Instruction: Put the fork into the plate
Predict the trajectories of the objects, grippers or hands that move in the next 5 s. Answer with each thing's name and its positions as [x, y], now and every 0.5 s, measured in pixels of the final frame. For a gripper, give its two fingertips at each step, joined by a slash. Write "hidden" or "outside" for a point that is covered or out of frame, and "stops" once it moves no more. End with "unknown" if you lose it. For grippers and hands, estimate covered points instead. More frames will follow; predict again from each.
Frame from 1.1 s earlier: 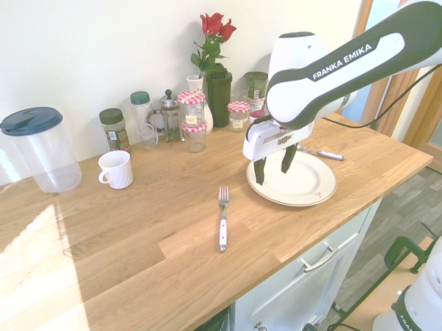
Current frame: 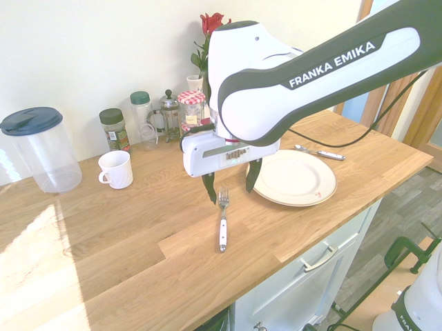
fork with white handle: [223, 219] [223, 219] [223, 219] [223, 219] [225, 219] [227, 218] [226, 198] [239, 163] [278, 168] [287, 167] [288, 175]
robot gripper with black fingers: [215, 204]/[249, 192] [213, 219]/[247, 210] [211, 235]/[246, 227] [214, 240]/[243, 235] [222, 239]/[236, 237] [227, 237]/[235, 235] [227, 217]/[234, 215] [240, 181]/[247, 179] [279, 179]/[287, 179] [288, 179]/[296, 178] [289, 188]/[297, 187]

